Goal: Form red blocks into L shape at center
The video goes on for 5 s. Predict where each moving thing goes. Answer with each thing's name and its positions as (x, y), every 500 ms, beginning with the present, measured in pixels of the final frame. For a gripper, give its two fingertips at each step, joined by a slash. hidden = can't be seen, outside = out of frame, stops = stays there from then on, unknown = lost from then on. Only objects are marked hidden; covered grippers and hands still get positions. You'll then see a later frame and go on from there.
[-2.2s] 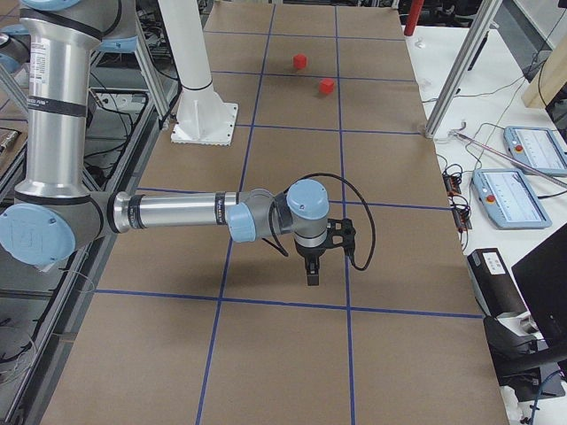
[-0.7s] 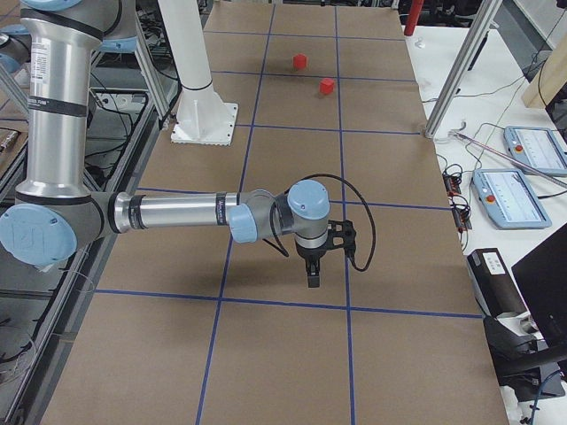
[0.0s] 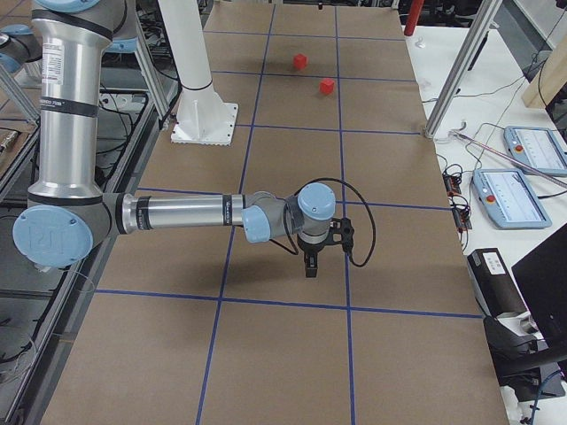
red block: hidden (304, 223) (304, 223) (304, 223) (304, 223) (304, 223) (304, 223) (303, 198) (303, 163) (302, 128) (300, 120)
robot's right gripper: (308, 246)/(309, 273) (313, 216)/(309, 241) (309, 204)/(303, 226) (306, 204)/(301, 224) (305, 206)/(300, 226) (304, 209)/(299, 228) (303, 215)/(299, 228) (309, 198)/(306, 210) (313, 146)/(311, 158) (301, 113)/(299, 123) (297, 113)/(296, 122)

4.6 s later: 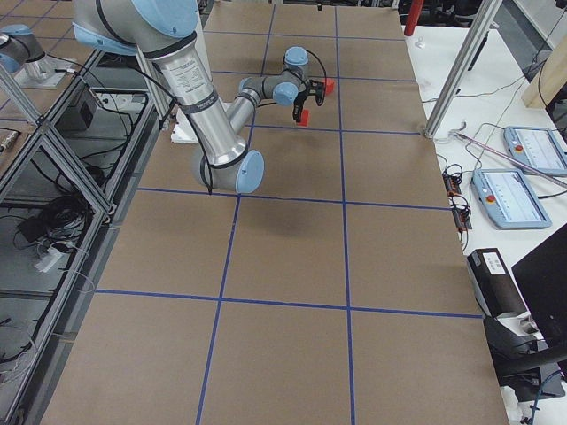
robot's left gripper: (320, 4)/(319, 9) (320, 4)/(318, 9) (320, 4)/(318, 9) (320, 4)/(318, 9) (320, 4)/(319, 9) (327, 9)/(329, 13) (327, 38)/(333, 42) (318, 63)/(329, 68) (317, 75)/(329, 82) (318, 78)/(330, 85) (320, 80)/(331, 87)
robot's right gripper: (300, 112)/(298, 121) (296, 114)/(295, 123) (295, 117)/(293, 126) (294, 118)/(293, 127) (294, 115)/(292, 128) (297, 108)/(295, 123) (306, 111)/(303, 128) (307, 127)/(303, 144) stops

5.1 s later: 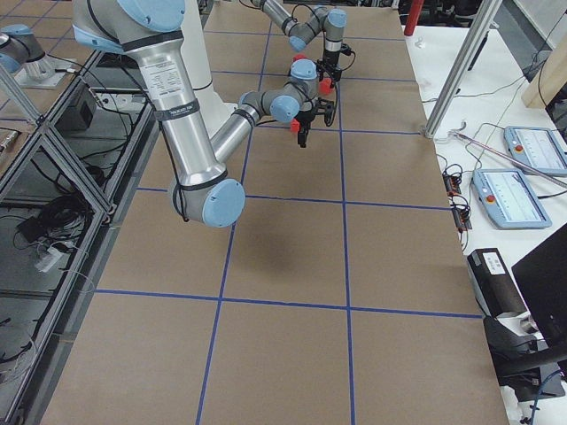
robot's left gripper: (320, 80)/(331, 87) (322, 83)/(330, 87) (328, 86)/(333, 91) (321, 100)/(321, 106) (321, 112)/(320, 119) (316, 117)/(315, 124) (314, 118)/(312, 125) stops
robot's right gripper: (307, 129)/(303, 146) (307, 129)/(303, 146) (310, 130)/(306, 147) (313, 139)/(310, 157) stops

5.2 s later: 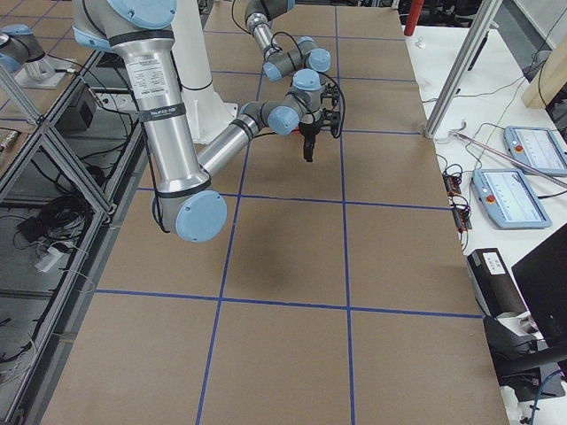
robot's left gripper: (310, 119)/(309, 127) (309, 119)/(308, 126) (307, 119)/(306, 127) (306, 120)/(305, 128) (306, 120)/(305, 128) (306, 120)/(305, 128) (306, 116)/(305, 129) (309, 101)/(308, 113) (305, 68)/(306, 78) (299, 44)/(304, 54) (297, 47)/(307, 54)

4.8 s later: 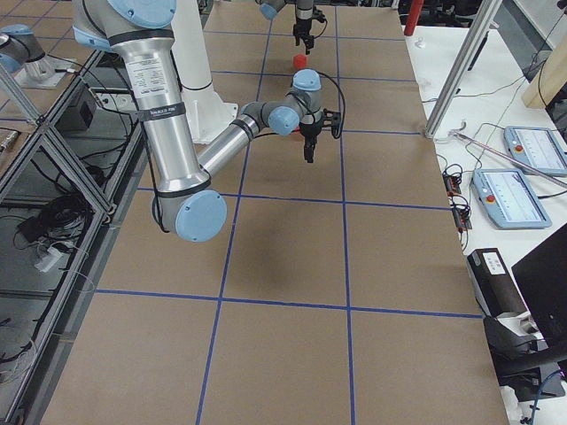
robot's left gripper: (297, 44)/(305, 53) (297, 49)/(308, 56) (296, 50)/(308, 57) (294, 52)/(305, 60) (294, 56)/(303, 62) (294, 59)/(300, 63) (302, 61)/(311, 65) (305, 81)/(315, 84) (306, 99)/(317, 101) (301, 106)/(312, 108) (300, 111)/(311, 113)
robot's right gripper: (314, 144)/(310, 161) (314, 144)/(311, 161) (314, 144)/(311, 161) (314, 144)/(310, 161) (314, 144)/(310, 161) (314, 143)/(311, 161) (315, 145)/(312, 163) (317, 160)/(315, 179) (318, 171)/(317, 190) (319, 175)/(318, 194) (319, 177)/(317, 196)

